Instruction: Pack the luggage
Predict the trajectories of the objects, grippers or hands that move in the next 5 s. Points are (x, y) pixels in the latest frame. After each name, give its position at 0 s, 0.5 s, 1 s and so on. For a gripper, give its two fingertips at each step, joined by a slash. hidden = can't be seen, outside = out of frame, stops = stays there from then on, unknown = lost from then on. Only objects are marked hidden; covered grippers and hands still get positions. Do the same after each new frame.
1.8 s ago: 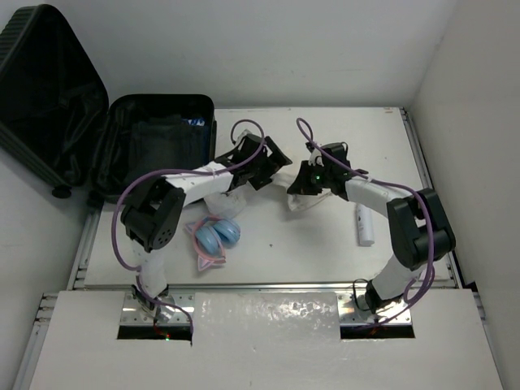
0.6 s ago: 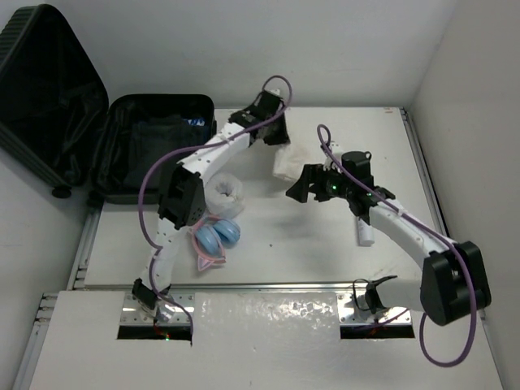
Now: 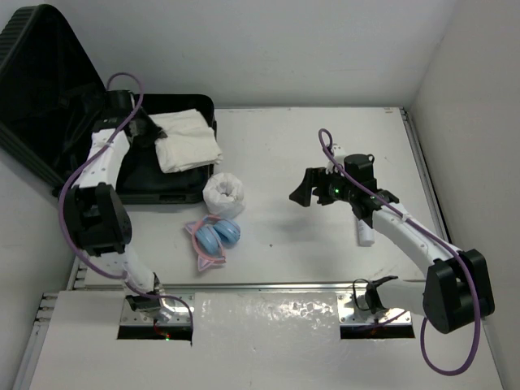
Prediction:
folded cream cloth: (185, 141) (181, 142) (172, 140) (165, 138) (165, 138) (164, 138) (159, 138) (156, 142) (158, 145) (161, 147) (163, 150)
robot's left gripper: (163, 136)/(164, 136) (158, 149)/(159, 148) (131, 144)/(152, 128) (129, 120)/(157, 106) (171, 152)/(197, 147) (176, 160)/(197, 157) (171, 151)/(175, 150) (165, 161)/(170, 162) (159, 162)/(187, 165) (129, 107)/(157, 93) (166, 145)/(185, 130)
robot's right gripper: (291, 195)/(311, 192) (291, 197)/(311, 193) (292, 202)/(312, 197) (292, 201)/(311, 196) (290, 204)/(309, 199) (290, 208)/(308, 202) (290, 208)/(308, 203) (289, 207)/(308, 202) (290, 208)/(308, 202) (289, 208)/(307, 203) (287, 209)/(304, 203)

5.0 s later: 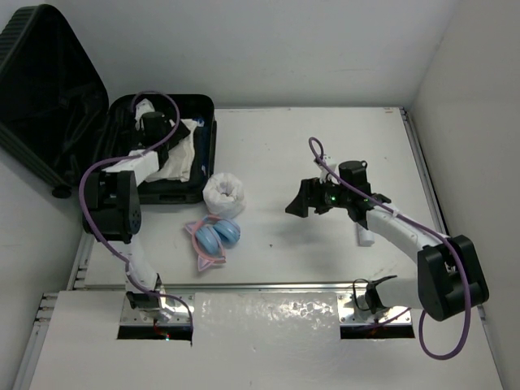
white toilet paper roll: (224, 195) (224, 195) (224, 195) (224, 195) (223, 195) (223, 195) (241, 196) (269, 176) (271, 171) (270, 168) (251, 145)
robot's left gripper: (166, 145)/(185, 130) (154, 127)/(175, 111) (120, 125)/(144, 104) (149, 140)/(169, 126) (146, 125)/(169, 113) (118, 85)/(144, 68) (189, 144)/(216, 136) (233, 147)/(258, 145) (241, 138)/(265, 134) (253, 167)/(270, 165) (239, 138)/(241, 138)
robot's right gripper: (287, 209)/(304, 203) (282, 213)/(299, 207) (255, 191)/(279, 183) (236, 182)/(256, 176) (235, 175)/(256, 168) (227, 188)/(243, 182) (252, 188)/(255, 187) (284, 170)/(288, 169) (282, 165)/(285, 164) (280, 161)/(283, 160) (278, 158)/(305, 153)

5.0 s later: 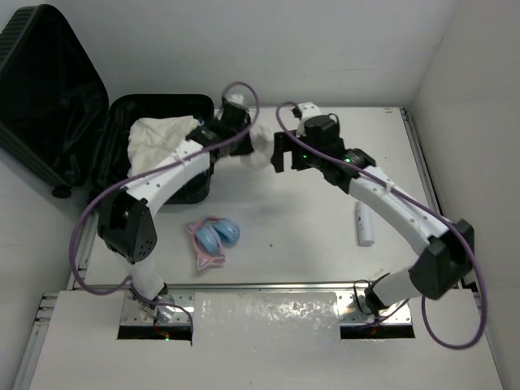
white toilet paper roll: (255, 147) (149, 82) (143, 98) (138, 110) stops
pink and blue cat-ear headphones: (213, 240) (213, 240) (213, 240) (213, 240) (213, 240) (214, 238) (226, 220) (238, 203) (245, 189) (242, 186) (139, 120)
robot's left gripper: (243, 145)/(246, 145) (138, 90)/(140, 88) (129, 127)/(134, 120) (113, 108)/(127, 86) (86, 124)/(107, 98) (121, 161)/(145, 143) (154, 185)/(177, 172) (220, 200)/(235, 197) (231, 190)/(234, 190) (220, 181)/(224, 180) (119, 123)/(125, 120)
robot's right gripper: (274, 158)/(302, 153) (294, 195)/(320, 189) (285, 205)/(308, 197) (274, 218)/(295, 205) (217, 226)/(233, 207) (226, 235)/(234, 224) (240, 224)/(245, 218) (264, 190)/(272, 186) (265, 190)/(273, 186) (255, 191)/(280, 176) (277, 182)/(304, 170)

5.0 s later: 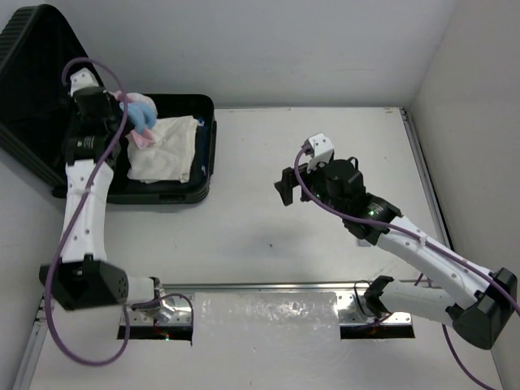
pink and blue cat-ear headphones: (136, 118) (122, 139) hidden hidden (116, 154) stops
white spray bottle: (364, 219) hidden hidden hidden (364, 219) (362, 219) (339, 208) (281, 180) (267, 188) (248, 167) (190, 112)
robot's left gripper: (119, 123)/(124, 120) (106, 123)/(112, 123) (95, 128)/(101, 129) (84, 128)/(116, 129) (82, 134)/(113, 117) (153, 179)/(177, 170) (180, 167)/(200, 156) (251, 172)/(265, 173) (268, 180)/(276, 181) (253, 160)/(259, 157) (178, 92)/(180, 83)
robot's right gripper: (277, 182)/(304, 170) (283, 203)/(308, 189) (278, 216)/(300, 200) (285, 213)/(308, 198) (331, 198)/(360, 194) (354, 224)/(378, 224) (328, 218)/(335, 218) (272, 189)/(275, 188) (260, 202)/(261, 200) (279, 186)/(291, 182) (306, 200)/(328, 198)

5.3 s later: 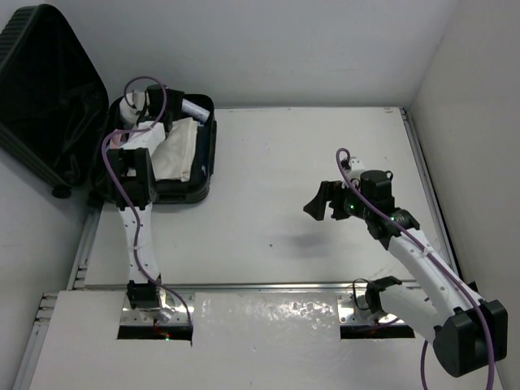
black hard-shell suitcase: (104, 122) (104, 122) (104, 122) (104, 122) (104, 122) (119, 125) (153, 134) (157, 135) (198, 133) (254, 128) (285, 120)
robot's left gripper: (178, 109)/(180, 94) (162, 102)/(168, 77) (53, 84)/(77, 53) outside/(16, 121) (17, 136)/(18, 136) (76, 132)/(77, 131) (185, 154)/(219, 150) (48, 115)/(69, 91) (92, 185)/(108, 164) (246, 208)/(274, 205) (202, 119)/(232, 109)
robot's right gripper: (305, 207)/(327, 204) (304, 210)/(326, 206) (300, 216)/(320, 212) (289, 230)/(309, 223) (284, 230)/(304, 222) (287, 222)/(308, 213) (298, 207)/(323, 202) (287, 200)/(310, 198) (281, 203)/(302, 199) (323, 167)/(349, 167) (340, 157)/(366, 160)

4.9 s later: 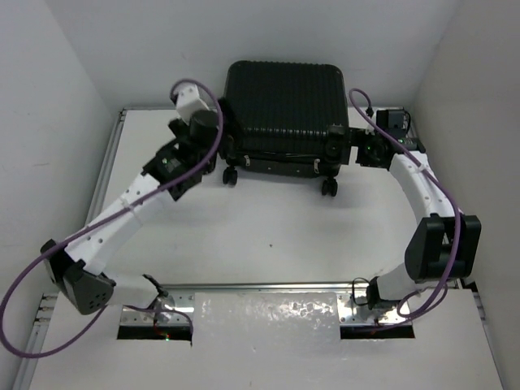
black hard-shell suitcase: (285, 120) (286, 119) (272, 125) (242, 136) (237, 141) (243, 140) (245, 140) (246, 138) (247, 137) stops
robot's left gripper: (205, 132)/(235, 120) (218, 144)/(240, 142) (222, 156)/(232, 155) (187, 184)/(197, 181) (185, 187)/(196, 185) (190, 185)/(201, 182) (194, 184)/(204, 181) (196, 183)/(206, 181) (197, 182)/(207, 180) stops
robot's right gripper: (342, 159)/(369, 162) (330, 152)/(355, 155) (325, 152)/(336, 152) (293, 167)/(303, 164) (295, 172)/(305, 170) (289, 192)/(306, 186) (281, 194)/(290, 190) (288, 181)/(293, 179) (293, 178)/(293, 178) (310, 173)/(310, 173) (324, 152)/(324, 152)

